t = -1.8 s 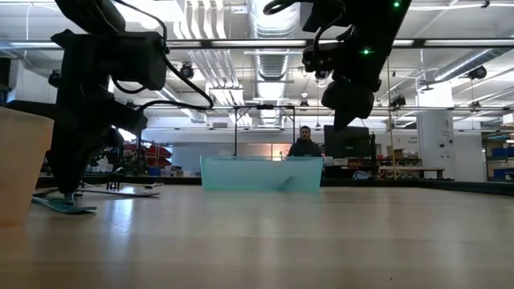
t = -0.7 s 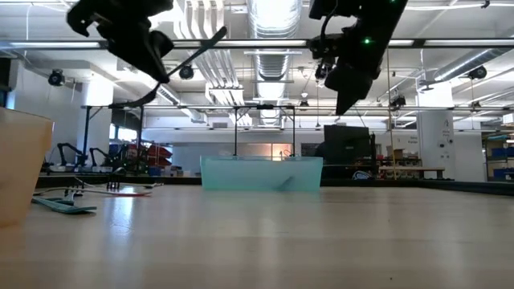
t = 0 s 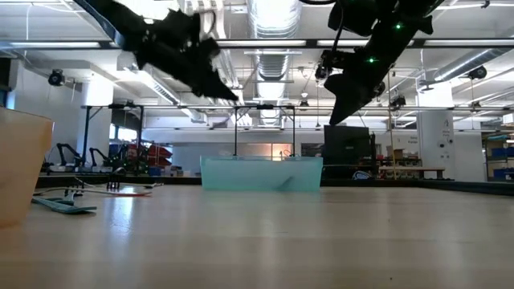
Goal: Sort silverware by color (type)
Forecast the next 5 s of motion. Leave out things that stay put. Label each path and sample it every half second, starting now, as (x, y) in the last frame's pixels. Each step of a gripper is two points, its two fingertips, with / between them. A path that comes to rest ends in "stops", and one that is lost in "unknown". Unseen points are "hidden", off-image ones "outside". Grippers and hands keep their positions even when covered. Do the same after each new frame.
dark grey fork: (240, 93) (253, 131) (256, 167) (254, 181) stops
fork with pink handle: (108, 185) (108, 185) (108, 185) (108, 185) (108, 185) (108, 185) (108, 185) (108, 185) (108, 185) (140, 163) (172, 141)
robot's left gripper: (238, 100)/(238, 100) (246, 148)/(246, 148) (250, 152)/(251, 152) (229, 147)/(229, 145) (145, 140)/(144, 140) (131, 160)/(132, 161) (126, 176)/(127, 177) (119, 182)/(120, 184) (116, 186)/(117, 186) (110, 173)/(110, 173) (118, 139)/(118, 139)
robot's right gripper: (333, 122)/(336, 121) (333, 123)/(336, 121) (336, 126)/(338, 124) (339, 130)/(341, 128) (345, 136)/(347, 134) (336, 132)/(339, 130) (336, 133)/(338, 132) stops

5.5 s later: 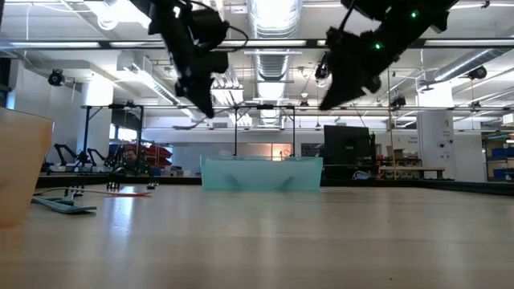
fork with pink handle: (204, 120) (247, 101) (258, 106) (261, 98) (261, 97) (263, 96) (265, 96) (267, 96) (297, 84) (328, 72) hidden
robot's left gripper: (211, 118)/(211, 118) (246, 105)/(246, 105) (258, 105)/(258, 105) (264, 94)/(264, 94) (265, 92)/(265, 92) (267, 90)/(267, 90) (268, 90)/(268, 90) (270, 87)/(270, 87) (270, 88)/(270, 88) (256, 100)/(256, 100) (245, 109)/(245, 109)
robot's right gripper: (322, 109)/(325, 108) (283, 56)/(287, 60) (267, 76)/(272, 78) (266, 75)/(272, 77) (266, 75)/(270, 76) (266, 74)/(269, 76) (265, 74)/(270, 75) (268, 74)/(268, 74) (279, 59)/(279, 59) (317, 65)/(317, 65) outside

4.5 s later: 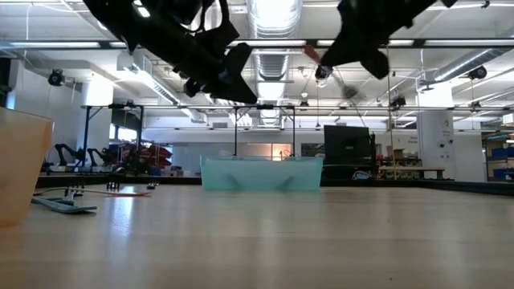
metal fork: (115, 186) (115, 186) (115, 186) (115, 186) (115, 186) (115, 186) (115, 186) (115, 186) (120, 186) (138, 174) (186, 131)
robot's left gripper: (255, 100)/(255, 100) (245, 109)/(245, 109) (245, 107)/(245, 107) (198, 118)/(198, 118) (132, 145)/(132, 145) (129, 144)/(133, 147) (110, 164)/(119, 166) (108, 187)/(118, 189) (114, 190)/(116, 190) (115, 186)/(115, 186) (163, 143)/(163, 143)
robot's right gripper: (321, 64)/(321, 64) outside outside outside (385, 54)/(381, 66) (319, 50)/(320, 57) (322, 67)/(322, 71) (328, 73)/(326, 75) (332, 76)/(330, 78) (339, 81)/(337, 83) (339, 81)/(337, 83)

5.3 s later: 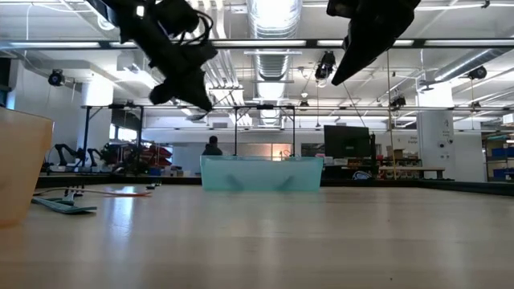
metal fork: (212, 108) (223, 134) (234, 161) (243, 182) stops
metal fork: (153, 185) (153, 185) (153, 185) (153, 185) (153, 185) (153, 185) (153, 185) (153, 185) (153, 185) (157, 185) (170, 185)
robot's left gripper: (210, 111)/(210, 111) (242, 129)/(242, 129) (243, 155)/(243, 155) (237, 157)/(239, 156) (197, 140)/(200, 139) (163, 147)/(169, 148) (155, 169)/(162, 170) (144, 180)/(151, 182) (148, 181)/(156, 182) (145, 192)/(152, 193) (150, 181)/(150, 181)

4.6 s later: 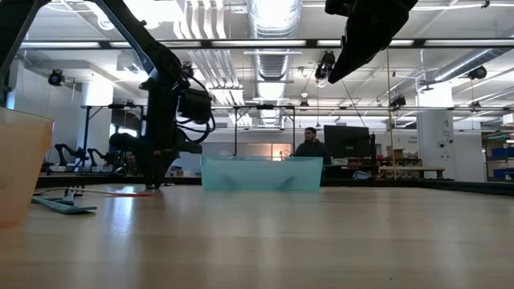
metal fork: (158, 185) (173, 185) (180, 185) stops
robot's left gripper: (146, 192)/(151, 193) (154, 174)/(154, 174) (173, 153)/(173, 153) (174, 155)/(179, 156) (172, 167)/(179, 168) (176, 172)/(183, 173) (183, 166)/(190, 167) (167, 178)/(174, 181) (181, 171)/(188, 173) (186, 161)/(193, 161) (175, 176)/(181, 177)

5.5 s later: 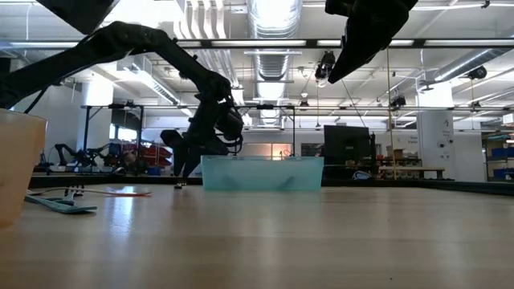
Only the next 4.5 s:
metal fork: (180, 185) (180, 185) (180, 185) (180, 185) (180, 185) (180, 185) (182, 183) (184, 182) (160, 187) (154, 189)
robot's left gripper: (175, 176)/(181, 178) (179, 175)/(186, 177) (175, 174)/(180, 176) (192, 164)/(198, 163) (163, 183)/(170, 183) (177, 182)/(184, 181) (169, 197)/(176, 197) (167, 198)/(167, 198) (114, 190)/(114, 190) (107, 168)/(107, 168)

